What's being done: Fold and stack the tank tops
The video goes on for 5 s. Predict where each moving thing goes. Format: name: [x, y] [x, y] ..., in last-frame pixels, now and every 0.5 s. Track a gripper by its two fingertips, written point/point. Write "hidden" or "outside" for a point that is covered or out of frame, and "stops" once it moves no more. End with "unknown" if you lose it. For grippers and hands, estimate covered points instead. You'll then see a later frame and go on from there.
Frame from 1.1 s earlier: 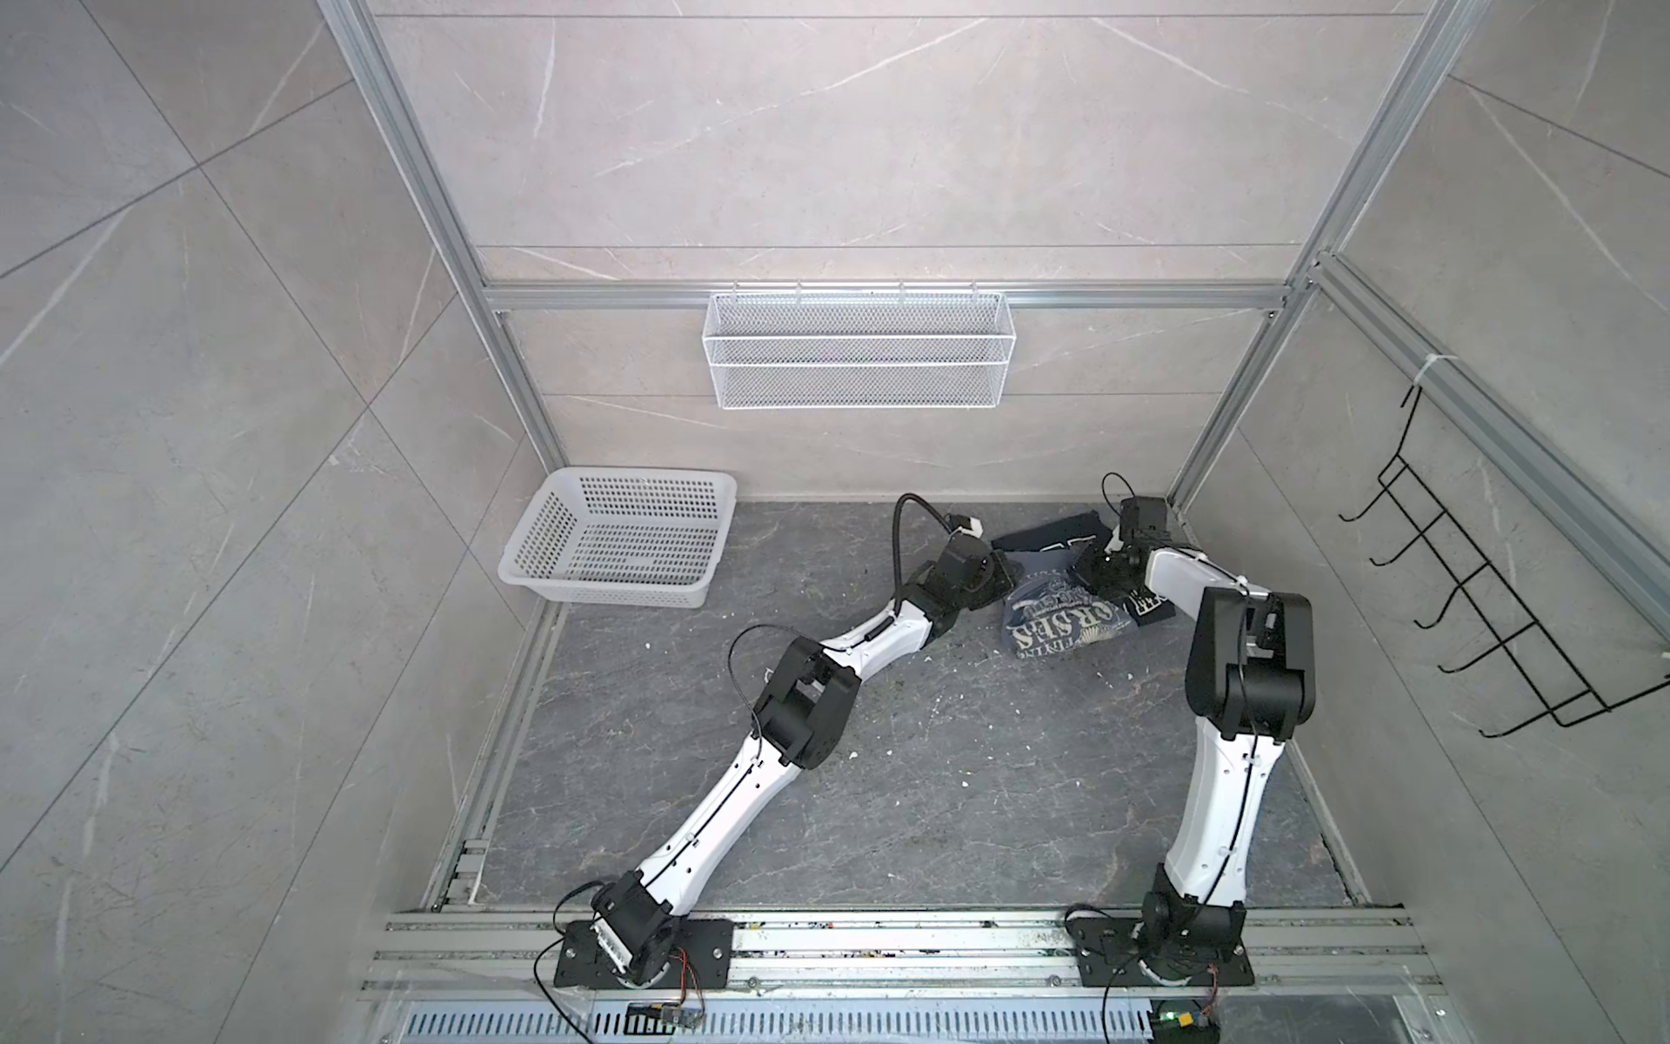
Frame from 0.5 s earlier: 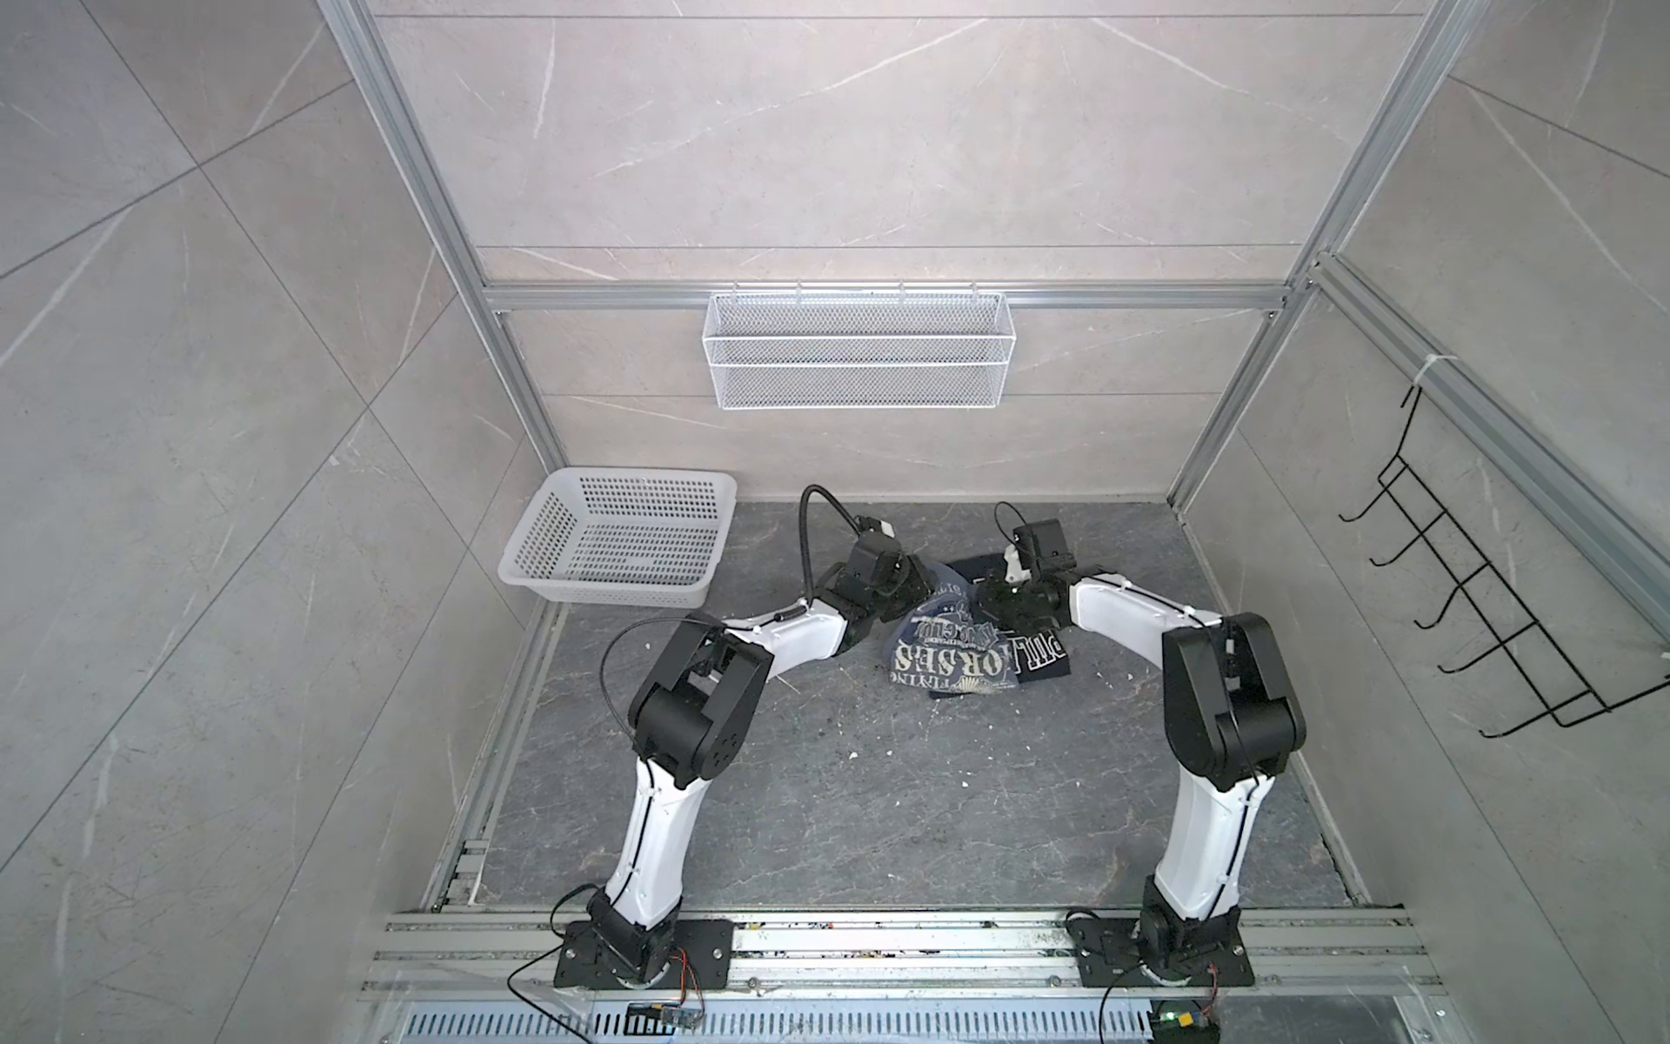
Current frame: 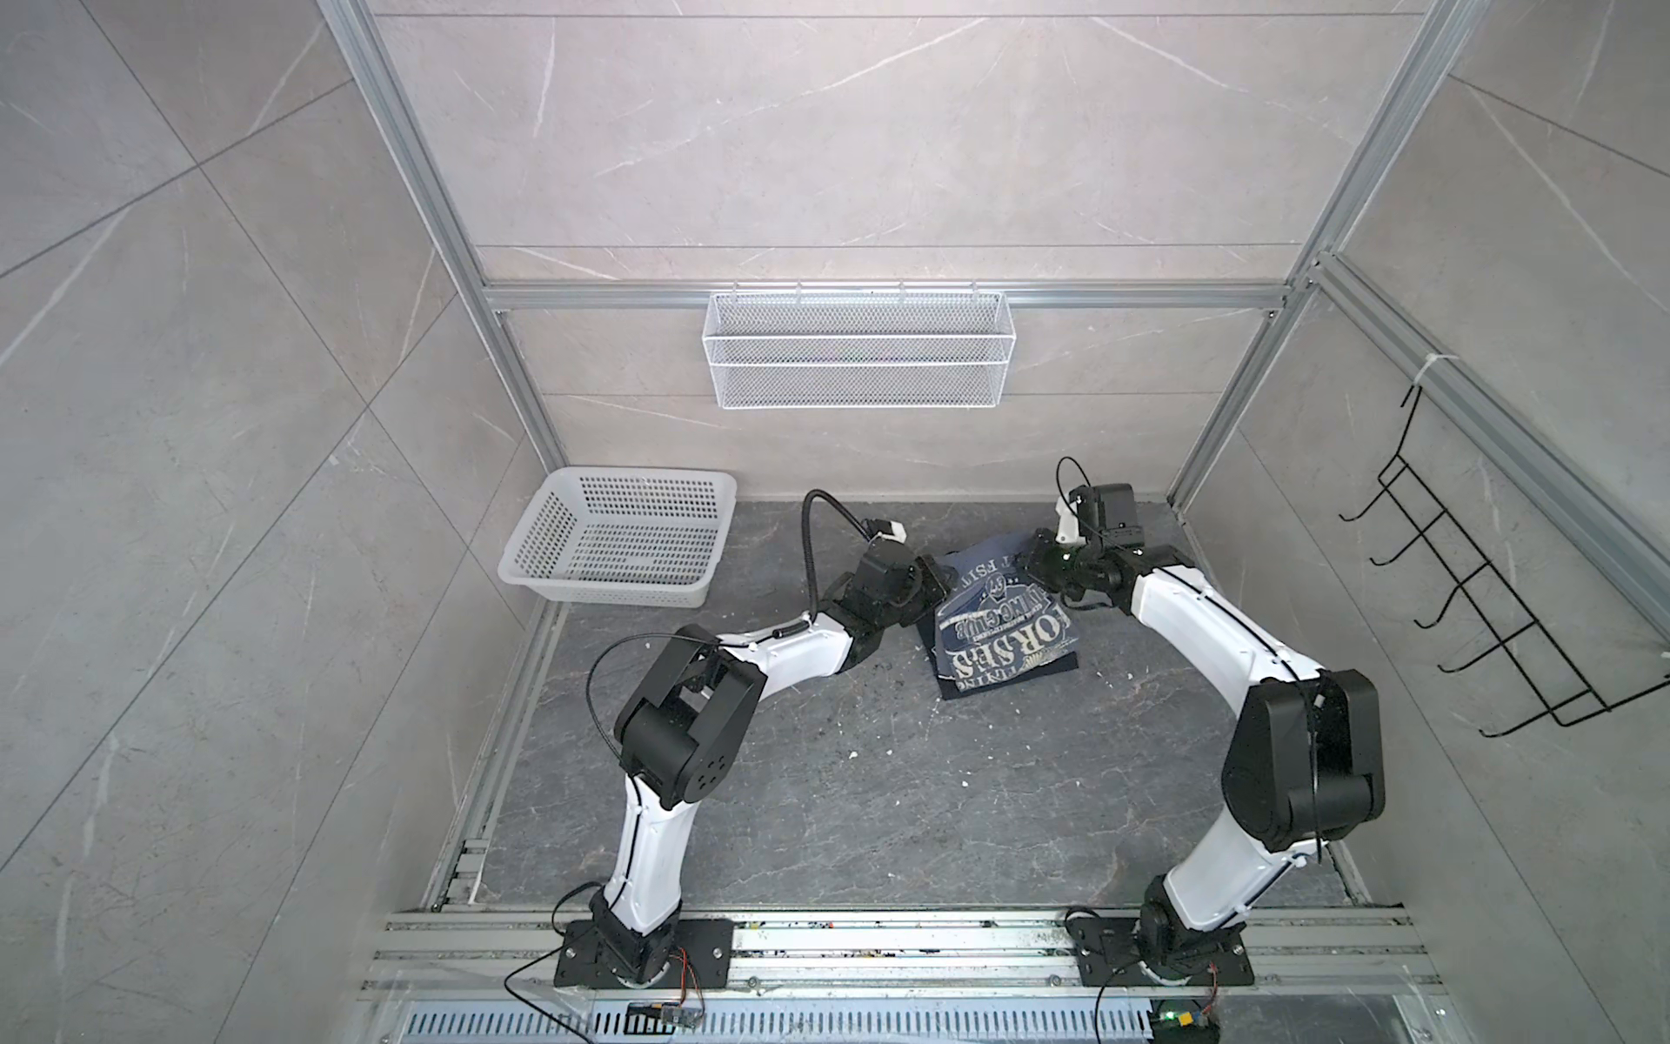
blue printed tank top: [1002, 611] [999, 613] [998, 614] [991, 608] [986, 606] [986, 606] [986, 606] [989, 602] [992, 596] [1003, 589] [1044, 572]
black folded tank top: [989, 621] [989, 621] [989, 621] [989, 621] [989, 621] [989, 621] [989, 621] [991, 617] [994, 612] [1006, 604] [1044, 585]
left gripper: [945, 572]/[950, 582] [960, 561]/[965, 572] [950, 567]/[956, 578] [927, 557]/[934, 574] [920, 526]/[927, 546] [945, 573]/[933, 600] [929, 570]/[923, 598] [865, 595]/[867, 627] [787, 627]/[800, 665] [723, 652]/[743, 694] [710, 655]/[726, 696]
right gripper: [1026, 561]/[1031, 548] [1031, 572]/[1036, 559] [1019, 566]/[1024, 553] [1007, 559]/[1015, 543] [1018, 576]/[1027, 550] [993, 607]/[1000, 579] [998, 625]/[1004, 595] [969, 635]/[973, 601] [931, 643]/[932, 605] [908, 645]/[908, 604] [954, 634]/[954, 593]

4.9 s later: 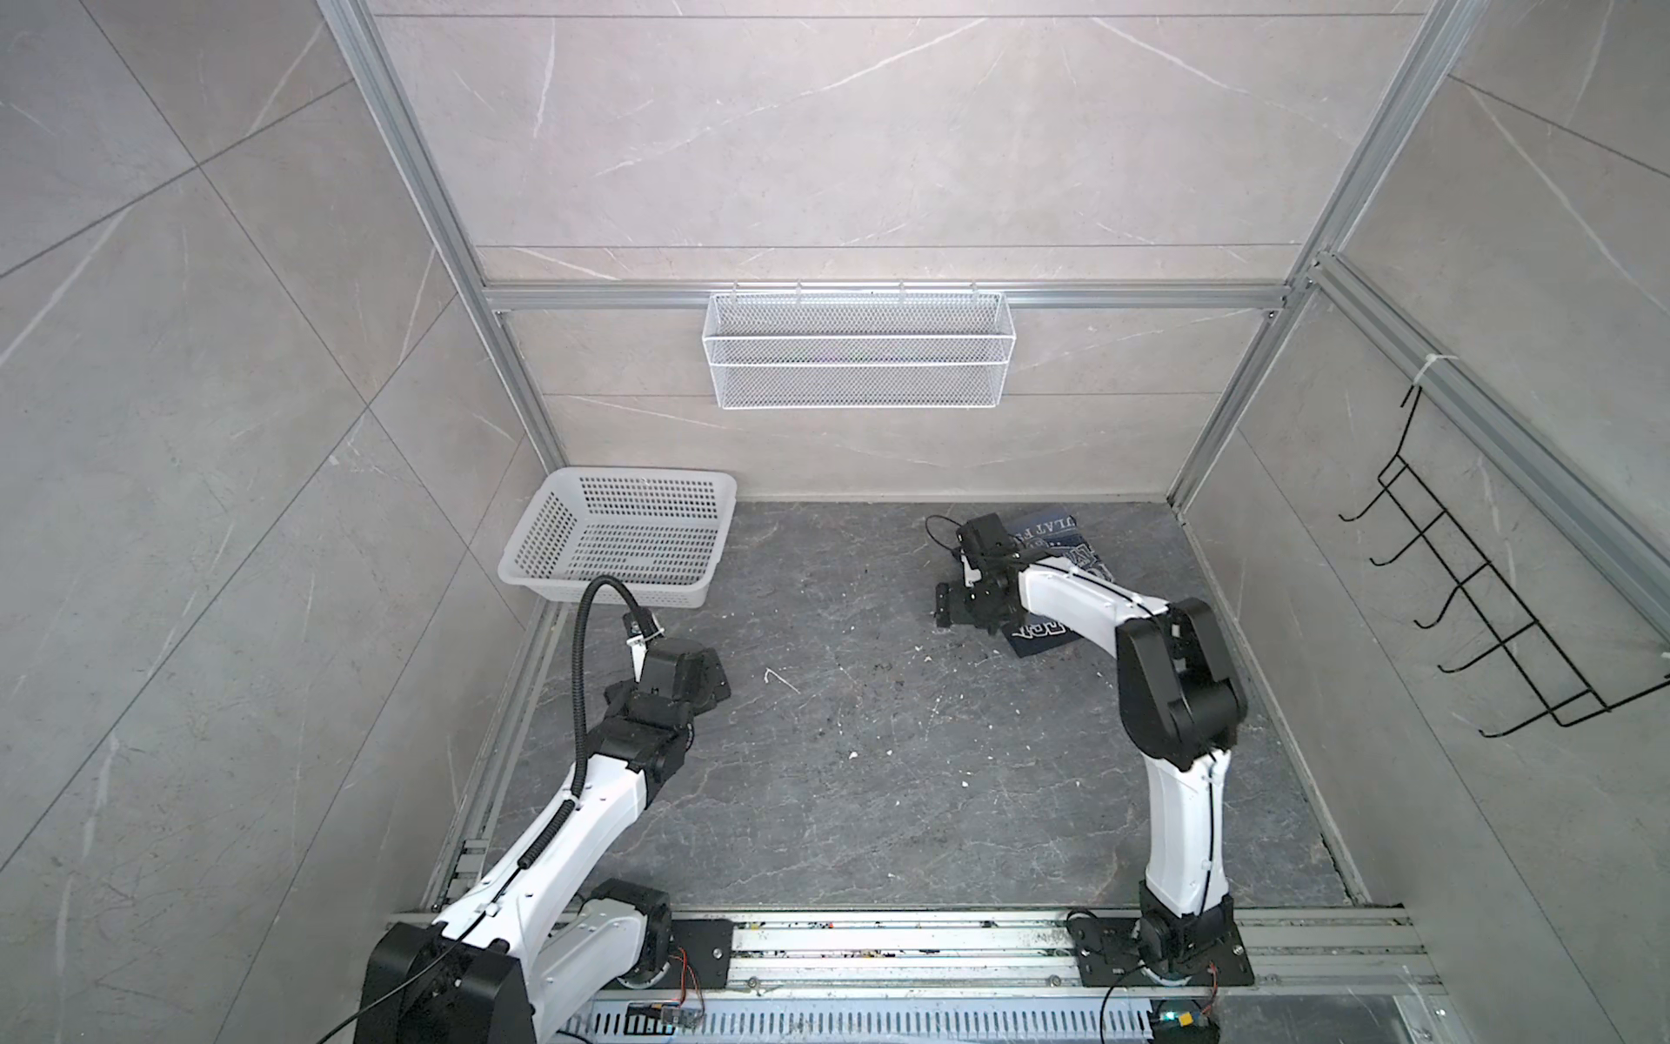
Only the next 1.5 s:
right gripper: [942, 626]/[942, 585] [1033, 686]/[1033, 650] [1049, 697]/[1052, 660] [1046, 692]/[1052, 655]

